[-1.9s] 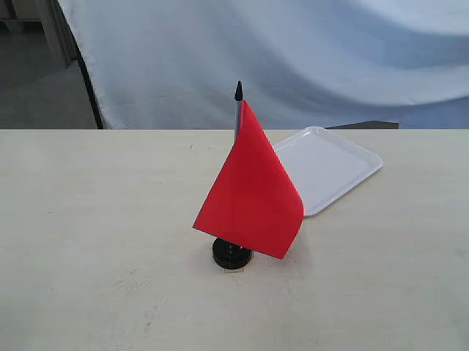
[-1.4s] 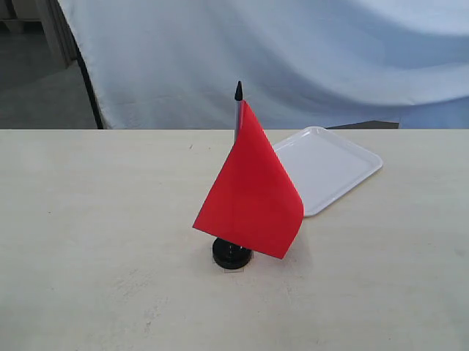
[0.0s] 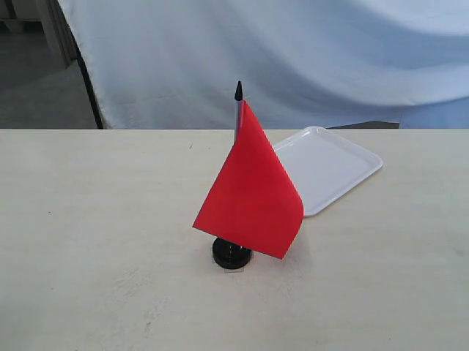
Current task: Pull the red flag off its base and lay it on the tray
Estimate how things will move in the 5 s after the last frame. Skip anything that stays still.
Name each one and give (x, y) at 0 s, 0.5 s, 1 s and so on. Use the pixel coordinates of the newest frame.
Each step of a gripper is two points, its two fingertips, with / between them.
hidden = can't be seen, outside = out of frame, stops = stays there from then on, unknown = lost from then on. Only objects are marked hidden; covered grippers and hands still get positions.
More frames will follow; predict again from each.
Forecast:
red flag on a pole: (248, 186) (248, 186) (248, 186) (248, 186) (248, 186) (247, 182) (239, 173) (238, 167) (240, 160) (264, 126) (282, 138)
robot's right gripper: outside outside outside (330, 169)/(376, 154) (248, 195)/(287, 177) (232, 213)/(268, 197) (215, 199)/(250, 185) (226, 197)/(239, 192) (227, 187)/(230, 186) (250, 158)/(253, 157) (301, 132)/(304, 132)

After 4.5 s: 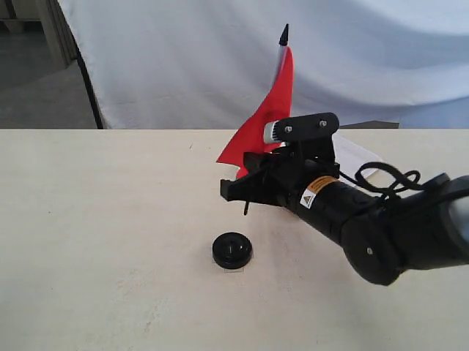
red flag on a pole: (264, 126) (282, 138) (300, 151) (314, 162) (311, 169) stops
robot's right gripper: (250, 158)/(253, 157) (301, 132)/(304, 132) (313, 157)/(316, 157) (308, 170)/(310, 171) (300, 171)/(320, 180) (299, 162)/(320, 172) (331, 160)/(331, 160) (441, 141)/(441, 141) outside outside outside

